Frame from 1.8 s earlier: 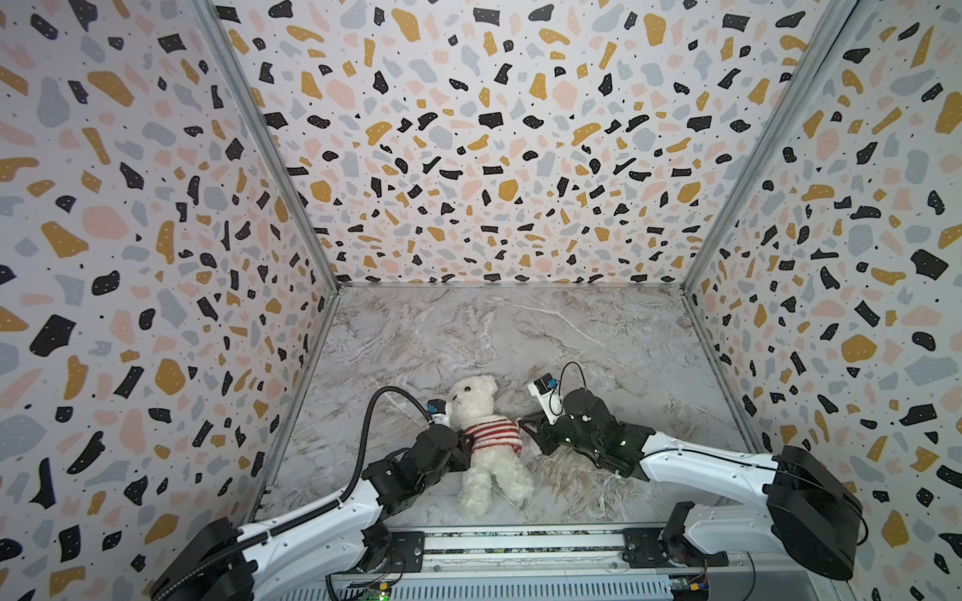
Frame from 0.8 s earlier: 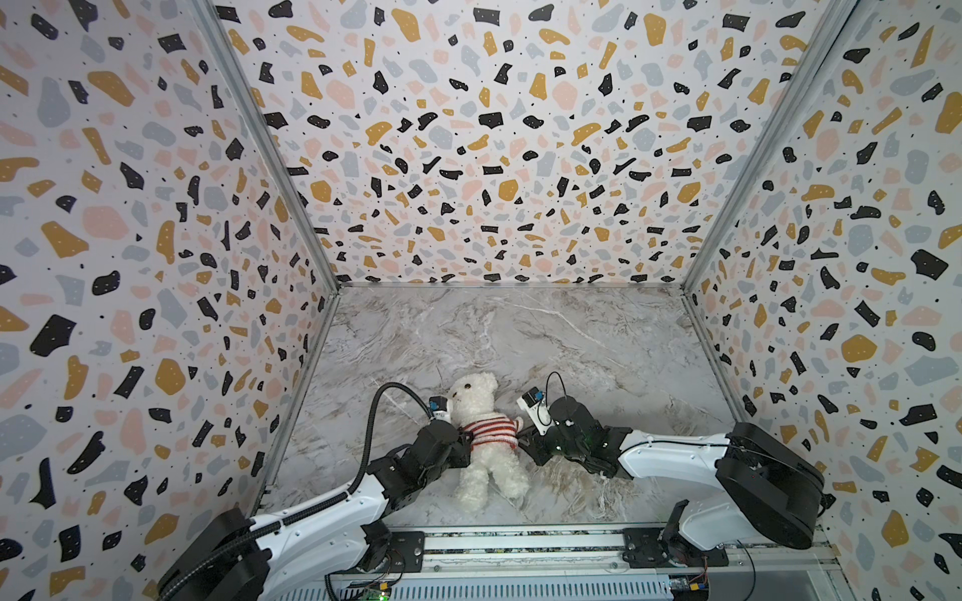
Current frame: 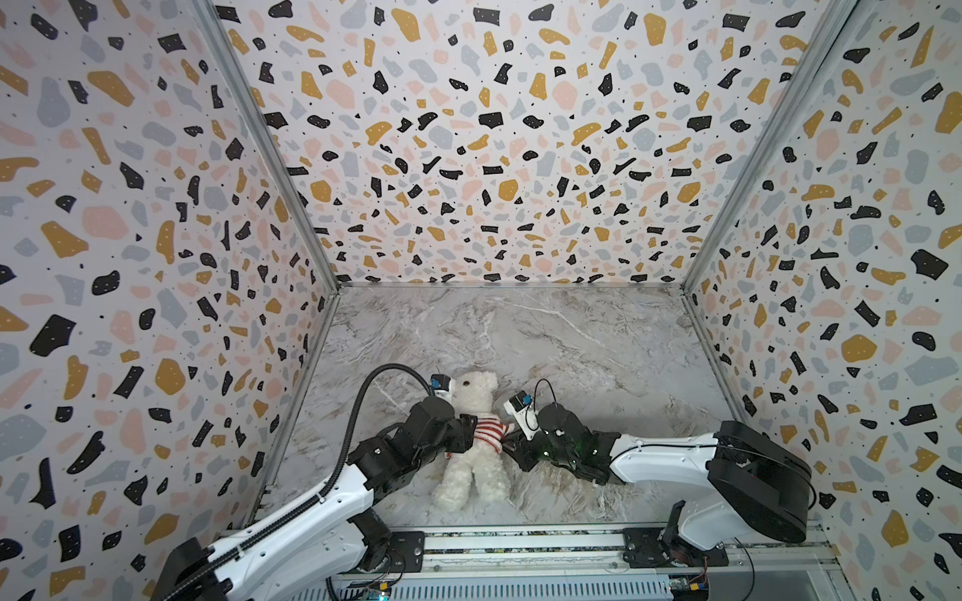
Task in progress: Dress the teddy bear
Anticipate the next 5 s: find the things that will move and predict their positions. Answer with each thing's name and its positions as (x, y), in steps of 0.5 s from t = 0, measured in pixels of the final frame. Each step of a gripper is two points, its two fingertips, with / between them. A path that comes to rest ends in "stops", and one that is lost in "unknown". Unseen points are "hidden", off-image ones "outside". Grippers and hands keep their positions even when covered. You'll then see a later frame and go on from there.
robot's left gripper: (454, 418)/(477, 419) (464, 427)/(481, 427) (467, 432)/(470, 432) stops
robot's right gripper: (498, 444)/(502, 441) (493, 443)/(497, 441) (509, 443)/(511, 441) (510, 438)/(510, 438) (500, 435)/(500, 435) (488, 435)/(492, 433) (480, 436)/(486, 431) (474, 438)/(482, 431) (472, 438)/(480, 431) (477, 434)/(477, 434) (489, 437)/(489, 437)

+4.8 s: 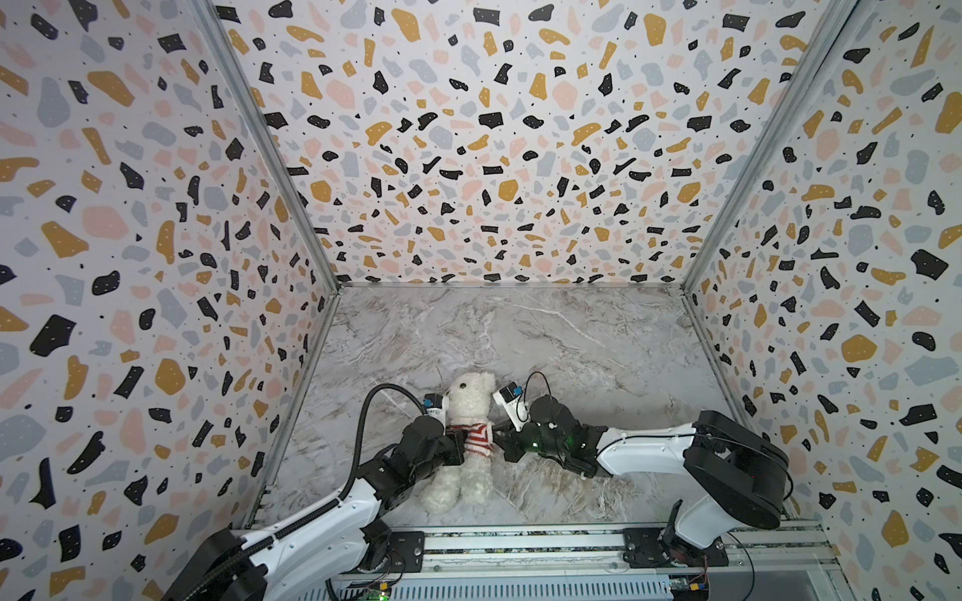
robot's right gripper: (485, 434)/(485, 434) (491, 439)/(491, 439) (495, 433)/(495, 433) (501, 434)/(501, 434) (502, 434)/(502, 434) (502, 439)/(502, 439) (504, 443)/(504, 443) (505, 451)/(505, 451) (499, 447)/(502, 442) (494, 447)/(497, 444) (488, 440)/(490, 437)

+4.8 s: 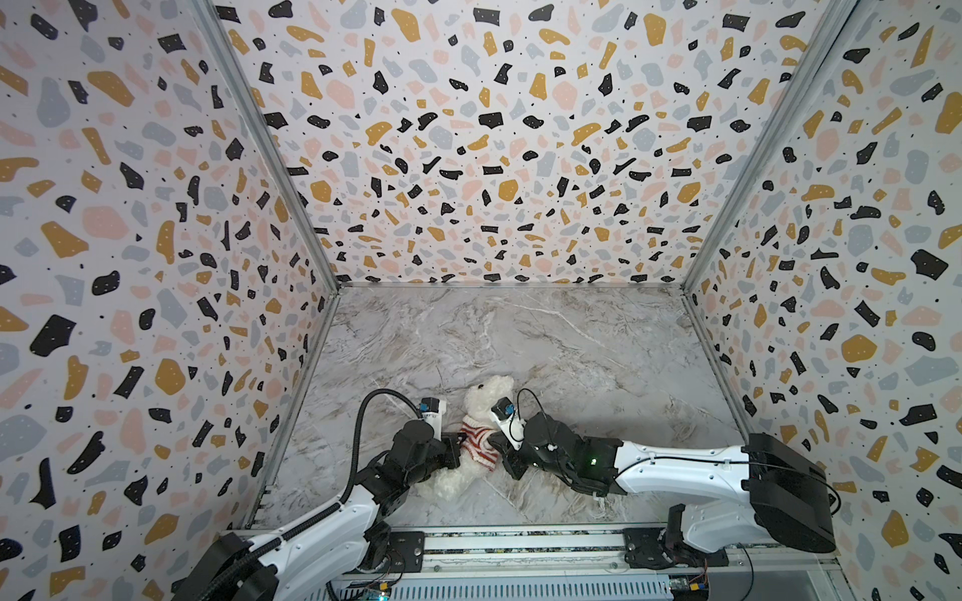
robot's left gripper: (464, 437)/(465, 437) (465, 436)/(465, 436) (464, 436)/(465, 436) (463, 436)/(464, 436) (465, 437)/(465, 437) (475, 436)/(487, 439) (482, 437)/(488, 439) (477, 431)/(477, 431) stops
robot's right gripper: (489, 441)/(491, 438) (485, 440)/(491, 434) (480, 438)/(487, 431) (487, 433)/(487, 433) (498, 439)/(498, 438) (500, 433)/(501, 432) (499, 436)/(499, 435) (509, 445)/(509, 444) (512, 448)/(516, 438) (503, 450)/(512, 430) (508, 444)/(511, 438)

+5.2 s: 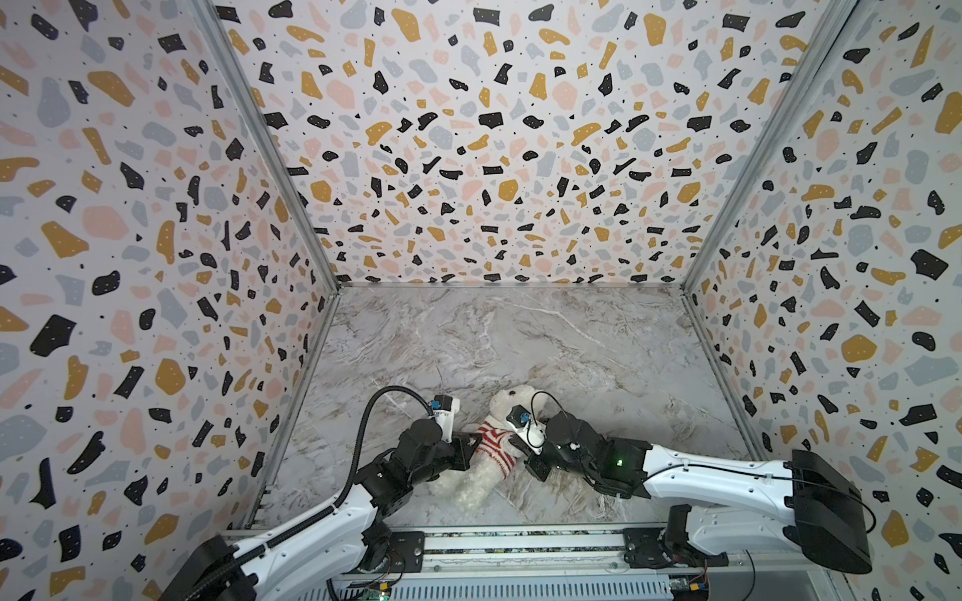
white teddy bear: (489, 445) (494, 442) (497, 439) (499, 423) (499, 422) (499, 422) (499, 422) (502, 427) (501, 431) stops
red and white striped sweater: (493, 448) (499, 446) (503, 438) (501, 425) (501, 424) (501, 424) (501, 424) (501, 428) (499, 433) stops
robot's left gripper: (480, 436)/(481, 436) (479, 437)/(480, 437) (483, 432)/(492, 434) (482, 433)/(493, 435) (488, 430)/(504, 435) (494, 424)/(506, 426) (502, 427)/(502, 427) (497, 443)/(497, 443) (495, 454)/(495, 454) stops
robot's right gripper: (511, 439)/(512, 438) (525, 425)/(526, 425) (518, 420)/(519, 420) (508, 404)/(508, 404) (506, 406)/(506, 406) (506, 406)/(506, 406) (507, 406)/(507, 406) (523, 397)/(524, 396) (528, 405)/(528, 405) (519, 424)/(523, 419) (520, 442)/(532, 422)

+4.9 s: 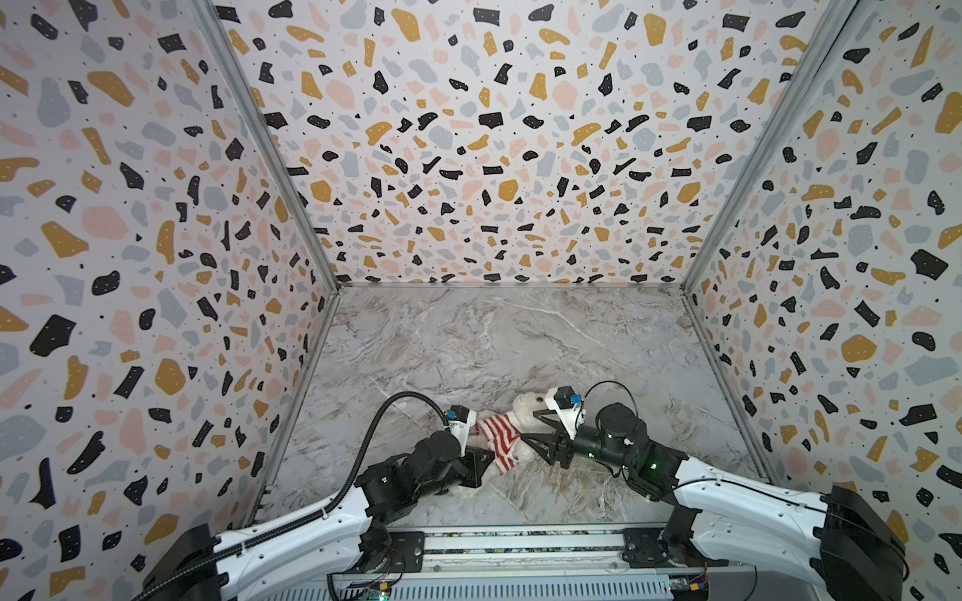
white teddy bear: (499, 439) (500, 436) (500, 434) (502, 426) (508, 417) (511, 413) (526, 412) (481, 393) (462, 387) (454, 386) (454, 386)
red and white striped sweater: (498, 440) (498, 439) (499, 438) (501, 430) (508, 419) (511, 415) (525, 417) (483, 388) (462, 386) stops
robot's left gripper: (494, 455)/(494, 455) (494, 455)/(494, 455) (492, 456)/(492, 456) (489, 456)/(490, 456) (476, 448)/(497, 455) (489, 450)/(494, 452) (513, 447)/(515, 448) (474, 421)/(476, 421) (419, 429)/(442, 422) (419, 403)/(444, 395) (436, 397)/(454, 389)
robot's right gripper: (521, 436)/(533, 417) (519, 452)/(530, 435) (530, 435)/(531, 434) (524, 417)/(524, 417) (524, 402)/(524, 402) (526, 400)/(526, 400) (539, 389)/(555, 382) (538, 390)/(558, 381) (523, 389)/(541, 380) (515, 391)/(531, 381) (490, 395)/(504, 385)

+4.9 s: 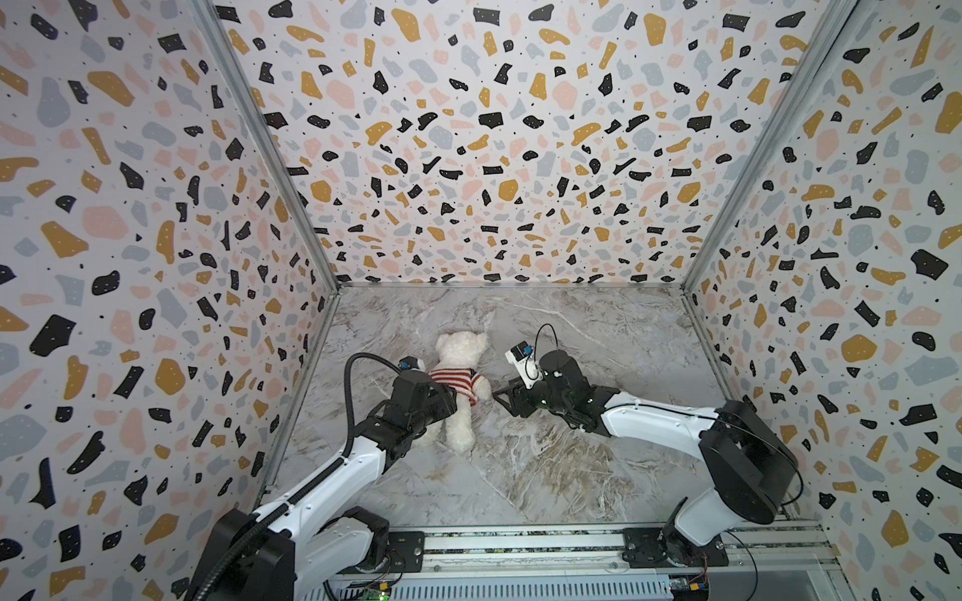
white teddy bear: (454, 386) (456, 384) (460, 390) (467, 409) (474, 420) (476, 422) (476, 422) (476, 422) (476, 421) (476, 416) (476, 413)
red and white striped sweater: (454, 385) (457, 383) (462, 388) (470, 406) (471, 418) (471, 422) (471, 422) (471, 422) (471, 420) (469, 416) (467, 413)
robot's left gripper: (435, 399)/(455, 391) (436, 389)/(450, 380) (443, 383)/(446, 380) (452, 390)/(452, 390) (453, 422)/(453, 422) (448, 429)/(448, 429) (442, 433)/(442, 433) (438, 432)/(442, 430) (440, 401)/(453, 399) (494, 442)/(511, 450) (482, 452)/(504, 459)
robot's right gripper: (493, 395)/(508, 385) (478, 393)/(490, 386) (484, 391)/(485, 391) (490, 442)/(494, 439) (485, 381)/(494, 375) (491, 395)/(499, 390) (492, 393)/(499, 389) (493, 393)/(501, 388) (513, 368)/(522, 363) (553, 376)/(562, 374) (558, 378)/(567, 375)

